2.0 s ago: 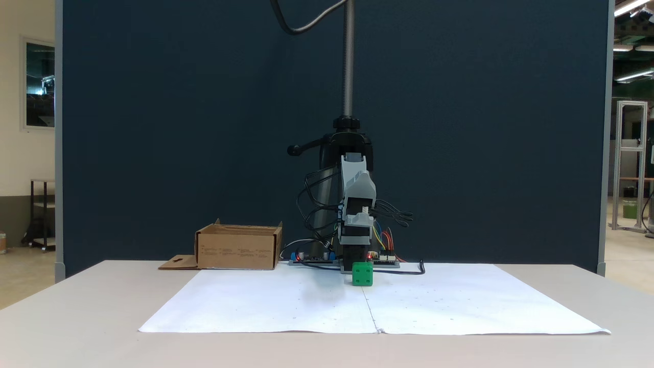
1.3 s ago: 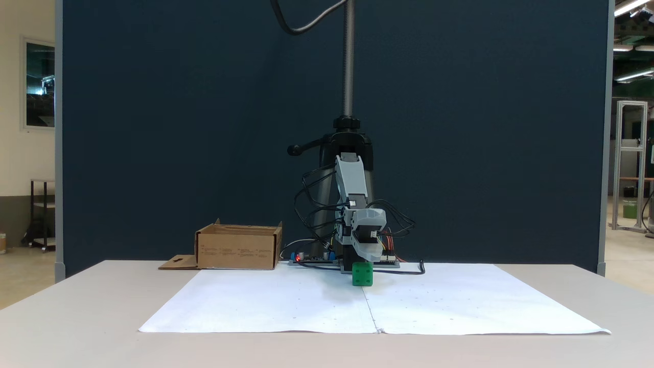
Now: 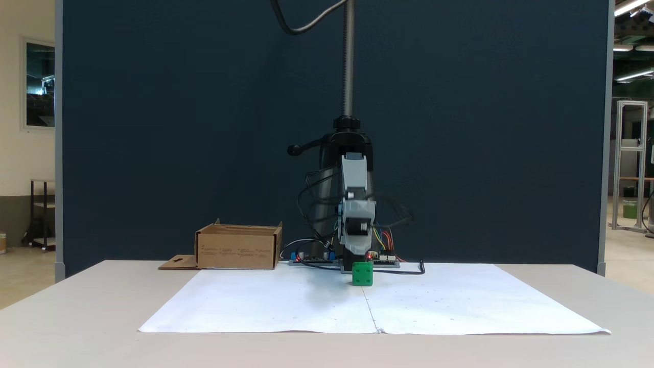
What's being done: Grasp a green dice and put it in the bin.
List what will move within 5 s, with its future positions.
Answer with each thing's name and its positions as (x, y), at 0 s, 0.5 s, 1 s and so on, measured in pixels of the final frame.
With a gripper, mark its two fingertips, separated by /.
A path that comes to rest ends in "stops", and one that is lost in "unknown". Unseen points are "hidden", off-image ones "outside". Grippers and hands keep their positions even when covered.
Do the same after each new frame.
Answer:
gripper: (366, 204)/(365, 237) (353, 210)/(355, 235) (353, 226)/(356, 237) (358, 240)/(360, 241) (361, 243)/(362, 244) (361, 253)/(361, 250) (364, 267)/(363, 258) (364, 273)/(363, 263) (362, 282)/(362, 271) (362, 285)/(362, 277) (362, 287)/(362, 279)

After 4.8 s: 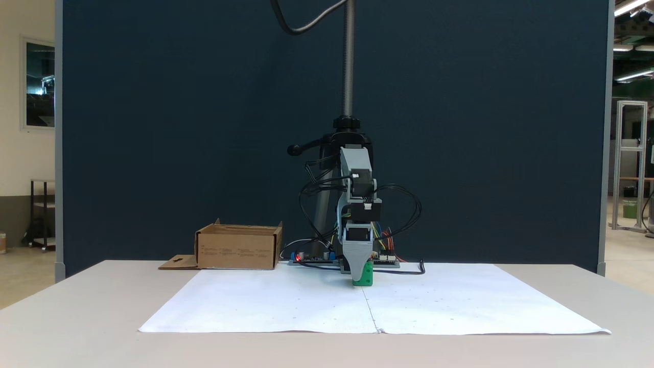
green dice: (363, 274) (363, 274) (363, 274) (360, 269) (325, 240) (271, 209) (249, 209) hidden hidden hidden hidden
gripper: (362, 285)/(362, 277) (362, 288)/(362, 280) (364, 289)/(364, 284) (365, 289)/(364, 285) (321, 247)/(329, 252) (229, 202)/(242, 212) (228, 208)/(239, 215) (223, 222)/(242, 230) (213, 203)/(231, 216) (228, 161)/(249, 185) (306, 173)/(317, 199)

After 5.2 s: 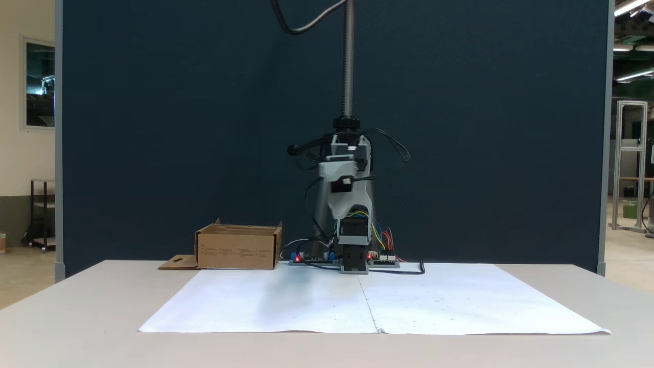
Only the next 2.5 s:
gripper: (335, 176)/(341, 204) (361, 230)/(362, 254) (362, 244)/(361, 270) (363, 220)/(362, 252) (363, 191)/(362, 225) (362, 172)/(362, 205)

